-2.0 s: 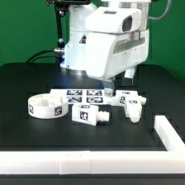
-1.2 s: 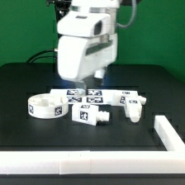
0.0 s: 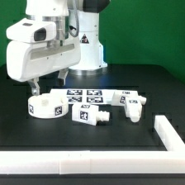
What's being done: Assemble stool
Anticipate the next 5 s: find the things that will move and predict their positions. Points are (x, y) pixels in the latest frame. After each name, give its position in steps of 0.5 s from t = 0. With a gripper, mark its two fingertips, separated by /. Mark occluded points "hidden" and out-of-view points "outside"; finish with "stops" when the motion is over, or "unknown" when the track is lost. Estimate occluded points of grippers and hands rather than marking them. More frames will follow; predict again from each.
round white stool seat: (48, 106) (48, 106) (48, 106) (47, 106) (41, 108) (43, 112) (46, 114) (62, 118) (86, 124) (119, 132) (126, 135)
gripper: (38, 94)/(57, 86) (40, 98)/(60, 91) (45, 103)/(64, 96) (45, 104)/(64, 97) (52, 101)/(58, 99) (58, 105)/(59, 104) (59, 101)/(59, 100) (74, 104)/(75, 103) (88, 106)/(88, 106) (129, 116)/(129, 116) (133, 119)/(133, 118)

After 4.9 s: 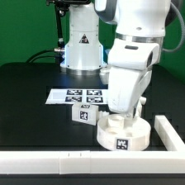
round white stool seat: (124, 133) (135, 140) (140, 143) stops
white threaded stool leg: (133, 109) (133, 109) (133, 109) (133, 109) (133, 109) (133, 109) (133, 109) (134, 108) (137, 108) (140, 107) (140, 107)
gripper: (129, 117)/(129, 117) (145, 126)/(145, 126) (144, 127)/(147, 122) (138, 116)/(149, 105) (128, 105)/(152, 100) (125, 99)/(154, 99) (126, 97)/(154, 99) (127, 109)/(154, 110) (135, 108)/(149, 107) (135, 108)/(144, 105) (145, 110)/(143, 105)

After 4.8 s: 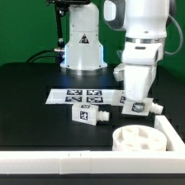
white threaded stool leg: (141, 107) (139, 108) (136, 109) (133, 111) stops
gripper: (141, 110)/(143, 105) (145, 110)/(140, 105) (144, 111)/(133, 107) (141, 113)/(128, 110) (144, 108)/(123, 100) (137, 105)/(125, 96) (137, 99)/(141, 92) (127, 97)/(149, 93) (123, 95)/(151, 94) (124, 95)/(152, 99) (116, 92)/(144, 96)

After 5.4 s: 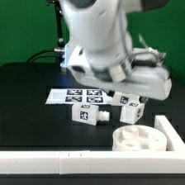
white threaded stool leg: (133, 111) (133, 111) (133, 111) (133, 110) (131, 101) (131, 88) (136, 87) (149, 89) (154, 90) (148, 97) (137, 109)
gripper: (114, 96)/(141, 101) (114, 99)/(139, 105) (118, 105)/(142, 113) (122, 107)/(138, 112) (122, 93)/(136, 95) (122, 90)/(136, 91) (128, 84)/(145, 84) (144, 84)/(163, 83) (140, 80)/(160, 78) (135, 87)/(155, 86) (125, 99)/(144, 99)

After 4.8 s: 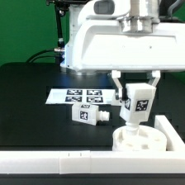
white threaded stool leg: (137, 107) (137, 112) (137, 116) (136, 118) (134, 120) (135, 124) (134, 129) (135, 129) (133, 130) (134, 130) (139, 130)
gripper: (125, 100)/(144, 99) (124, 102)/(143, 101) (126, 109)/(145, 108) (125, 111)/(143, 110) (121, 111)/(140, 110) (124, 115)/(142, 115) (122, 122)/(141, 121) (123, 122)/(142, 121) (117, 121)/(153, 118) (118, 121)/(156, 119) (129, 118)/(148, 121)

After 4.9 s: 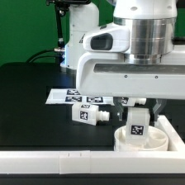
white threaded stool leg: (137, 130) (148, 131) (151, 131) stops
gripper: (128, 119)/(148, 120) (141, 118)/(155, 124) (143, 116)/(163, 121) (134, 116)/(173, 118) (138, 114)/(172, 108) (145, 115)/(161, 104) (148, 119)/(149, 106) (157, 129)/(145, 114) (150, 125)/(149, 117) (145, 123)/(156, 118) (143, 122)/(162, 121)

